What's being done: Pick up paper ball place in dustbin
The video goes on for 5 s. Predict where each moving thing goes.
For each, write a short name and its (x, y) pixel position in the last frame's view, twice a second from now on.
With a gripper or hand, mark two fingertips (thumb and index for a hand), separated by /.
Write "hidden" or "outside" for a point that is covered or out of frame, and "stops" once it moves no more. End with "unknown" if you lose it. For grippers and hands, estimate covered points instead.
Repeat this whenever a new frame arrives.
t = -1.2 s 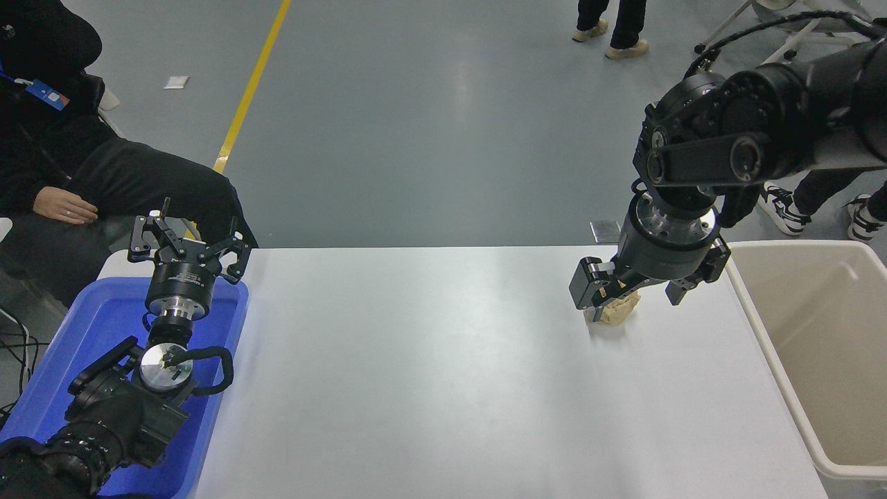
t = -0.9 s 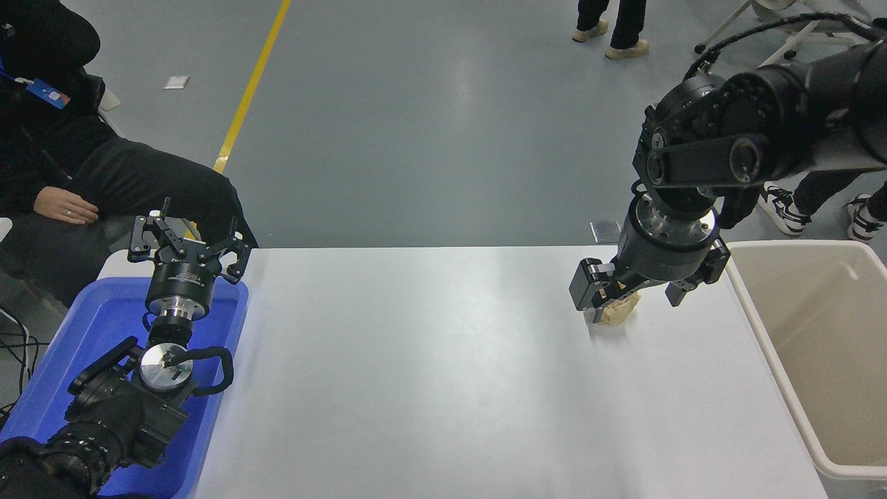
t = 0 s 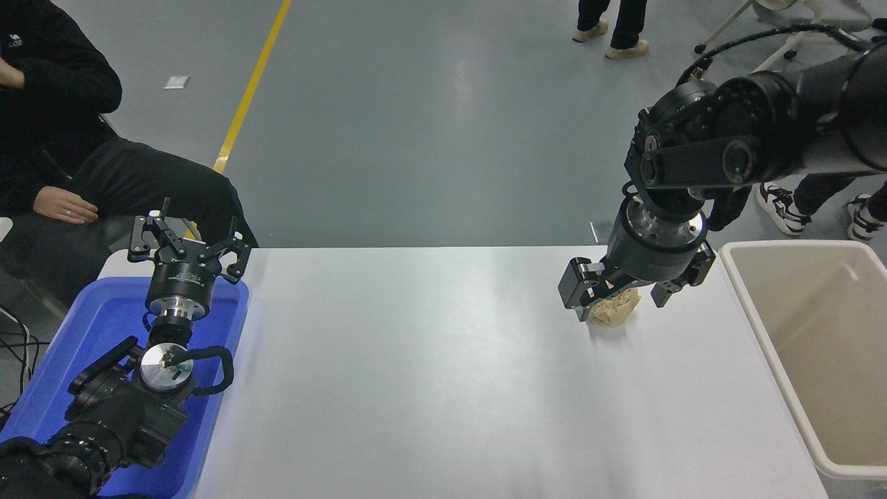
crumpled brown paper ball: (611, 302) (611, 302) (611, 302) (611, 302) (611, 302) (611, 302) (612, 303) (615, 304) (615, 302) (592, 301) (597, 261)
human hand on the left: (96, 209)/(94, 219) (79, 200)/(86, 216) stops
human hand on the right: (1, 61)/(0, 75) (55, 193)/(80, 224) stops
robot's right gripper: (586, 313)/(656, 300) (574, 283)/(637, 275) (570, 251)/(625, 251) (589, 244)/(641, 248) (589, 269)/(639, 278) (589, 288)/(637, 299) (591, 300)/(639, 308) (596, 306)/(634, 311) (604, 308)/(624, 310) (587, 307)/(603, 310) (582, 262)/(599, 265)

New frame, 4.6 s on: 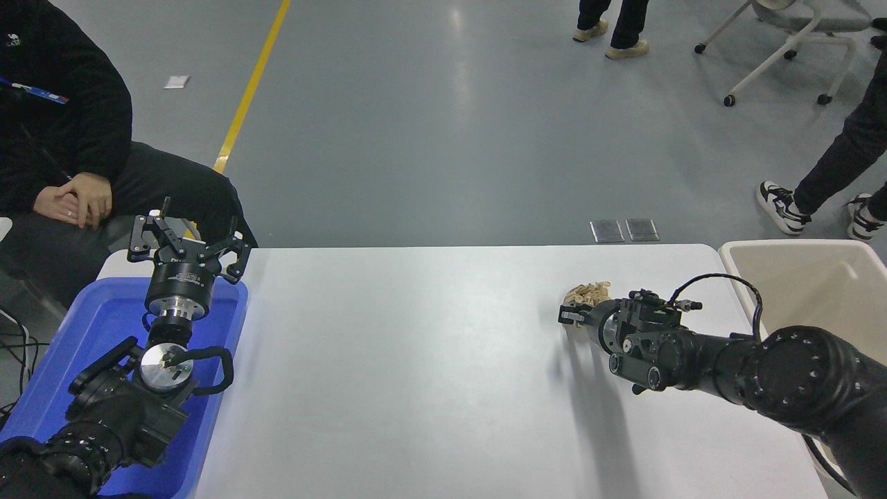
crumpled brown paper ball: (586, 301) (600, 251) (639, 207) (729, 133) hidden hidden (870, 331) (861, 343) (826, 372) hidden hidden
robot's right gripper: (576, 304)/(592, 307) (591, 252)/(608, 255) (632, 206)/(654, 207) (738, 113)/(762, 118) outside outside outside (869, 341)/(861, 363) (867, 335)/(847, 387) (859, 323)/(840, 375) (828, 252)/(806, 303)

